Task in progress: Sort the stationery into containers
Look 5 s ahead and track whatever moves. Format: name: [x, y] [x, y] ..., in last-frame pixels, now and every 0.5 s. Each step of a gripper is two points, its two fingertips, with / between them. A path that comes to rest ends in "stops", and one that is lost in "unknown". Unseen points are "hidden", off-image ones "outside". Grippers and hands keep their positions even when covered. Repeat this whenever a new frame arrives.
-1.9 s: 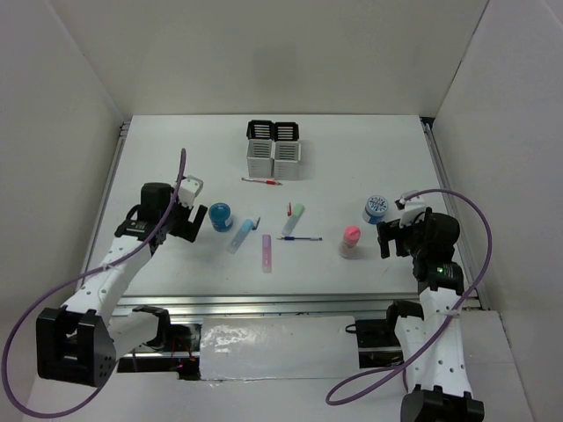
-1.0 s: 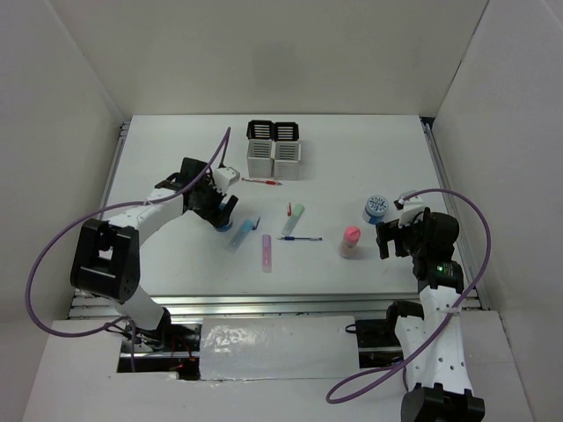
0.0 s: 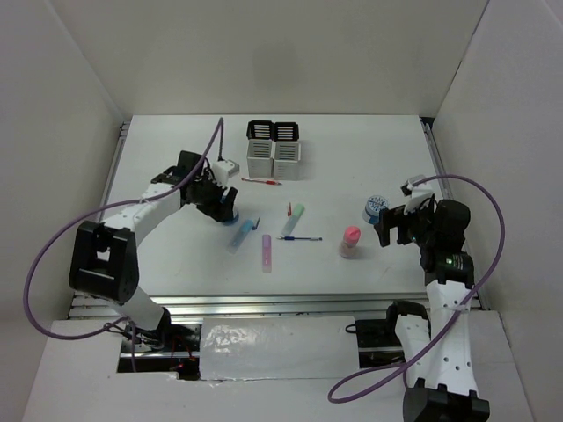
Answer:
blue jar with patterned lid: [228, 210] [238, 183] [240, 181] [253, 196] [254, 199] [253, 200] [263, 194] [286, 168] [292, 161] [261, 189] [237, 204]
robot's left gripper: [217, 207]/[232, 217] [233, 185]/[239, 185] [243, 189]/[236, 176] [254, 205]/[247, 192] [256, 207]/[249, 194] [255, 208]/[248, 196] [248, 209]/[242, 200] [221, 186]/[234, 188] [192, 190]/[216, 198] [169, 195]/[194, 199] [153, 207]/[178, 205]
robot's right gripper: [375, 225]/[404, 215] [331, 207]/[353, 187] [274, 218]/[289, 185] [261, 214]/[273, 178] [254, 219]/[265, 183] [255, 213]/[264, 186] [261, 208]/[270, 183] [290, 178]/[302, 156] [308, 173]/[319, 155] [273, 193]/[278, 173] [237, 216]/[238, 197]

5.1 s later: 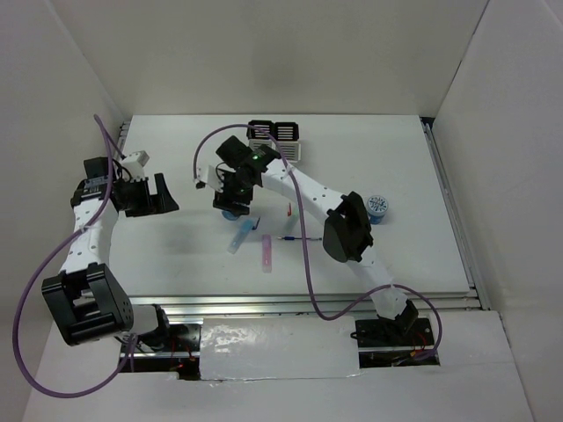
blue jar with patterned lid: [232, 207] [224, 217] stops
robot's left gripper: [153, 209]/[177, 206] [159, 211]/[181, 209] [159, 209]/[181, 207] [177, 212]/[196, 218] [205, 214]/[220, 229] [215, 212]/[229, 227] [217, 209]/[231, 222] stops
robot's right gripper: [235, 216]/[237, 196] [229, 225]/[229, 206] [221, 228]/[222, 202] [263, 178]/[277, 152] [357, 183]/[380, 173] [357, 190]/[380, 182] [356, 191]/[378, 183] [355, 195]/[376, 187] [354, 197]/[375, 190] stops

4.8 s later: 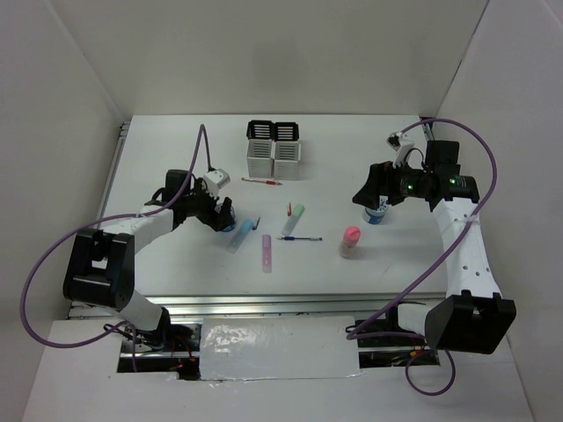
blue jar with patterned lid: [225, 218] [226, 218] [230, 199] [236, 167] [243, 134] [252, 117] [258, 120] [259, 122] hidden hidden hidden
robot's left gripper: [217, 207]/[234, 221] [219, 208]/[233, 220] [219, 203]/[233, 214] [221, 143]/[237, 155] [232, 120]/[249, 129] [242, 107]/[258, 115] [250, 114]/[266, 121] [251, 112]/[267, 121] [254, 118]/[270, 127] [253, 119]/[269, 129] [257, 121]/[274, 131]
robot's right gripper: [354, 198]/[374, 191] [354, 200]/[374, 193] [353, 203]/[373, 196] [351, 202]/[371, 195] [347, 202]/[366, 196] [343, 200]/[362, 195] stops

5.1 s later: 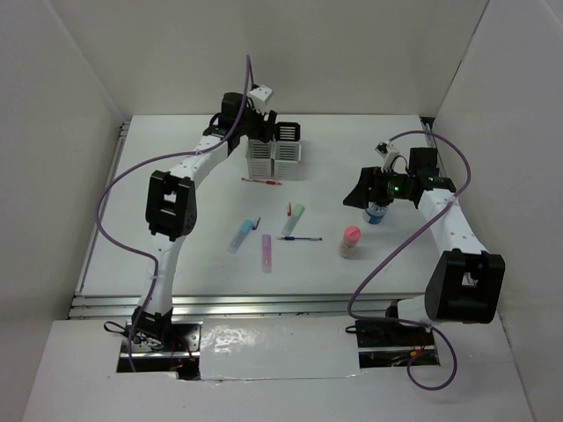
blue jar with patterned lid: [376, 209] [376, 209] [376, 209] [376, 209] [376, 209] [369, 199] [339, 168] [283, 138] [262, 140] [219, 167] [217, 197]
robot's left gripper: [257, 119]/[275, 130] [232, 91]/[255, 102] [196, 156]/[221, 164] [193, 173]/[217, 179] [193, 177]/[217, 182] [190, 177]/[214, 182] [190, 178]/[213, 182] [182, 183]/[205, 185] [180, 183]/[203, 185] [155, 185]/[178, 182] [149, 191]/[172, 188]
robot's right gripper: [344, 201]/[362, 198] [360, 190]/[382, 185] [373, 198]/[399, 194] [363, 208]/[388, 203] [367, 208]/[386, 204] [365, 204]/[383, 200] [335, 163]/[353, 155] [276, 136]/[292, 123] [263, 136]/[278, 124] [215, 167]/[227, 150] [213, 203]/[222, 187]

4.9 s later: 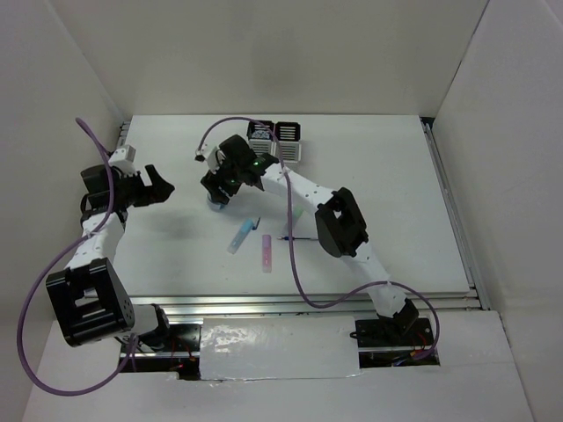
blue jar with patterned lid: [217, 197] [215, 198] [213, 199] [213, 199] [213, 199] [213, 199] [213, 198] [211, 193] [211, 158] [225, 131] [252, 118]
robot's left gripper: [149, 189]/[172, 186] [152, 195]/[174, 193] [175, 210]/[195, 213] [191, 193]/[212, 203] [196, 190]/[217, 199] [203, 192]/[222, 201] [203, 193]/[219, 200] [201, 185]/[217, 192] [199, 155]/[216, 163] [210, 125]/[227, 131] [245, 110]/[261, 118]
robot's right gripper: [213, 200]/[222, 185] [204, 207]/[216, 186] [239, 157]/[256, 139] [294, 150]/[312, 141] [300, 150]/[318, 143] [303, 149]/[321, 142] [304, 153]/[322, 147] [305, 163]/[322, 158] [306, 165]/[323, 160] [314, 165]/[331, 161] [323, 168]/[340, 165]

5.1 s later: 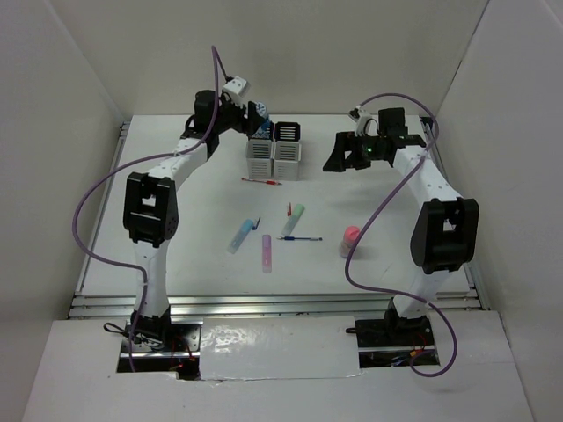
clear bottle with pink cap: [350, 242] [350, 242] [350, 242] [350, 242] [350, 242] [350, 242] [350, 242] [350, 242] [350, 242] [348, 227] [327, 156]
robot's left gripper: [248, 110]/[263, 119] [248, 113]/[263, 122] [251, 115]/[266, 124] [254, 122]/[269, 131] [251, 120]/[270, 130] [233, 86]/[256, 97] [188, 161]/[213, 167] [188, 175]/[212, 182] [189, 179]/[213, 186] [191, 183]/[215, 189] [193, 189]/[216, 195]
robot's right gripper: [324, 168]/[342, 166] [330, 167]/[348, 164] [330, 168]/[347, 165] [335, 169]/[352, 168] [335, 172]/[352, 170] [339, 181]/[358, 176] [334, 222]/[355, 212] [335, 234]/[359, 224] [339, 238]/[359, 230] [342, 231]/[355, 225] [322, 142]/[335, 135]

